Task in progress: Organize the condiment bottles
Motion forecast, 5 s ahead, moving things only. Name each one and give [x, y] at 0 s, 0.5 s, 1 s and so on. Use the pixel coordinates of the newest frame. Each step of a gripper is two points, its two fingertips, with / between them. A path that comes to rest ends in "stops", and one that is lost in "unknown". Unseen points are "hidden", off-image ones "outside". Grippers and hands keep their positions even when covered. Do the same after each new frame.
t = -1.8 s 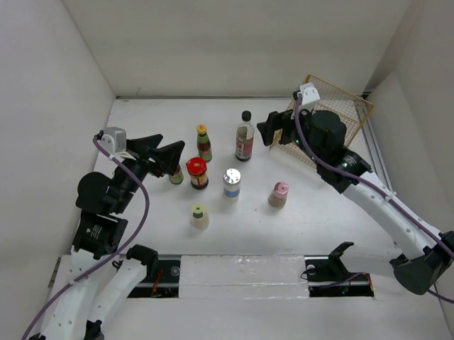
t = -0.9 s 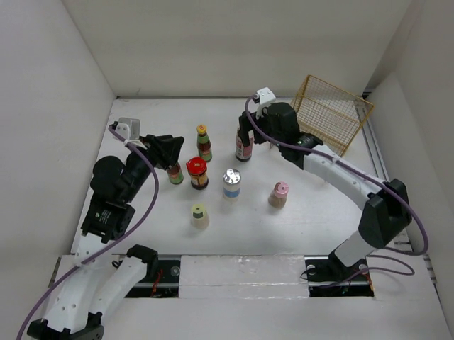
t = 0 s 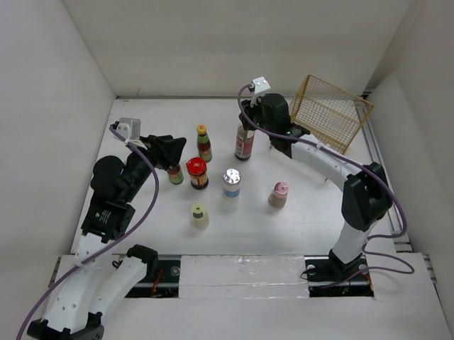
clear bottle with black cap: [245, 137] [287, 69] [309, 70] [326, 72] [318, 87] [311, 101] [310, 104] [310, 103] [310, 103] [310, 103] hidden
green-labelled sauce bottle with yellow cap: [204, 144] [204, 144] [204, 144] [204, 144] [204, 144] [204, 144] [204, 144] [204, 144] [204, 144] [204, 144] [228, 116]
robot's left gripper: [171, 136]/[184, 138] [170, 136]/[183, 138] [173, 136]/[186, 138] [175, 136]/[187, 138] [175, 136]/[187, 138] [174, 136]/[187, 139] [170, 136]/[182, 137] [159, 136]/[168, 135] stops
robot's right gripper: [241, 114]/[249, 111] [295, 30]/[306, 29] [331, 27]/[341, 28] [337, 27]/[347, 28] [327, 56]/[336, 57] [315, 77]/[324, 78] [311, 57]/[334, 60] [213, 116]/[227, 101] [202, 141]/[215, 126] [198, 134]/[204, 127] [202, 127]/[209, 122]

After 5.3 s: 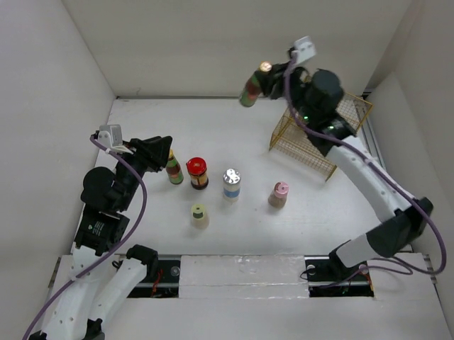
green-labelled sauce bottle with yellow cap: [254, 86] [335, 82] [344, 93] [335, 108] [329, 118] [325, 120] [326, 119] [326, 119] [326, 119] hidden hidden
blue-labelled shaker with silver lid: [231, 185] [231, 185] [231, 185] [231, 185] [231, 185] [231, 185] [231, 185] [231, 185] [238, 174] [279, 114] [299, 100]
robot's right gripper: [256, 70]/[266, 65] [344, 58]/[356, 58] [351, 63]/[361, 64] [341, 88]/[350, 89] [331, 101]/[340, 103] [329, 81]/[343, 84] [224, 150]/[241, 137] [226, 179]/[244, 164] [226, 182]/[238, 172] [270, 107]/[287, 103] [301, 96]/[318, 95]

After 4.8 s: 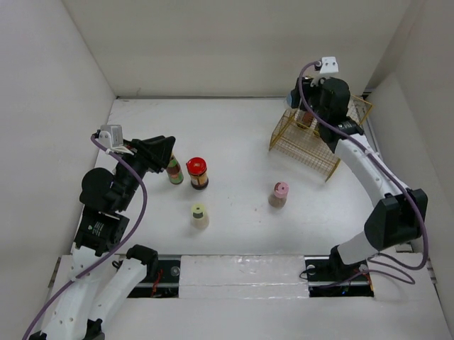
blue-labelled shaker with silver lid: [297, 96] [303, 106] hidden hidden [298, 122] [298, 122] hidden [298, 122] stops
jar with red lid: [198, 174] [198, 174] [198, 174] [198, 174] [198, 174] [198, 174] [261, 116] [324, 121] [326, 116] [320, 123] [315, 132]
robot's right gripper: [293, 91]/[310, 89] [302, 99]/[319, 98] [289, 113]/[311, 113] [253, 109]/[262, 105] [199, 182]/[214, 164] [188, 172]/[199, 159] [255, 110]/[274, 101] [318, 107]/[338, 107] [322, 99]/[343, 100] [312, 121]/[329, 123] [314, 105]/[336, 108]

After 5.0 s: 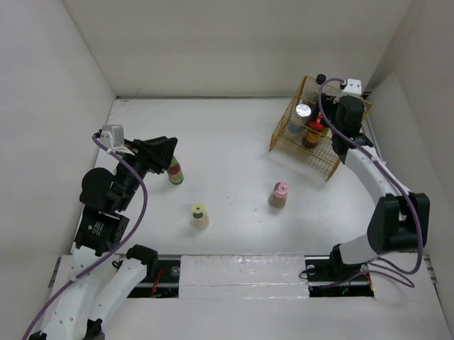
green-labelled sauce bottle with yellow cap: [174, 168] [174, 168] [174, 168] [184, 165] [264, 110] [296, 122] [294, 125] [292, 130] stops
robot's left gripper: [166, 137]/[175, 137] [157, 136]/[167, 136] [151, 137]/[165, 136] [154, 138]/[167, 138] [156, 138]/[170, 139] [160, 137]/[173, 138] [160, 137]/[174, 138] [160, 137]/[174, 138] [164, 138]/[170, 138] [161, 138]/[173, 138] [161, 138]/[174, 138]
robot's right gripper: [314, 108]/[336, 111] [216, 141]/[231, 129] [162, 165]/[175, 146] [170, 154]/[177, 148] [254, 84]/[264, 79] [294, 98]/[303, 96] [293, 102]/[302, 100] [288, 114]/[299, 112] [289, 97]/[293, 96] [208, 209]/[219, 187] [194, 218]/[204, 198]

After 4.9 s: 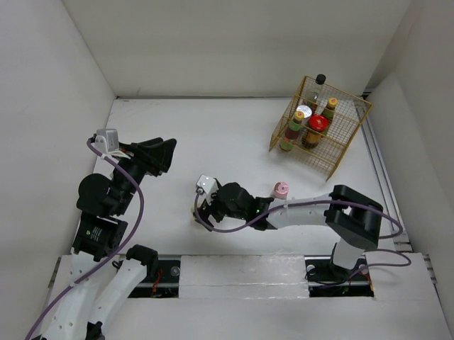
shaker with pale yellow lid: [199, 216] [202, 193] [323, 115] [338, 124] [336, 130] [330, 142] hidden [328, 144] [328, 144] hidden hidden
shaker with pink lid: [279, 195] [279, 195] [279, 195] [279, 195] [279, 195] [279, 195] [279, 195] [279, 195] [279, 195] [301, 164] [313, 147]
robot's right gripper: [195, 219]/[205, 199] [197, 190]/[206, 178] [321, 107]/[337, 108] [342, 117]/[356, 120] [337, 114]/[351, 118] [333, 126]/[349, 132] [331, 121]/[334, 122] [269, 183]/[292, 178] [274, 194]/[290, 191] [284, 166]/[298, 165] [315, 136]/[329, 139]

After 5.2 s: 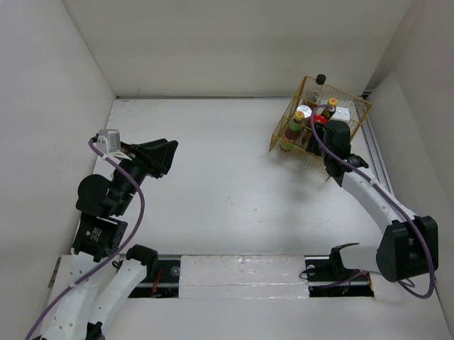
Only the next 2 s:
robot's left gripper: [166, 139]/[175, 140] [165, 138]/[176, 140] [164, 138]/[180, 140] [162, 137]/[186, 140] [161, 137]/[185, 140]
robot's right gripper: [311, 140]/[324, 142] [305, 145]/[325, 149] [310, 126]/[331, 129] [237, 180]/[243, 175] [219, 210]/[232, 196]

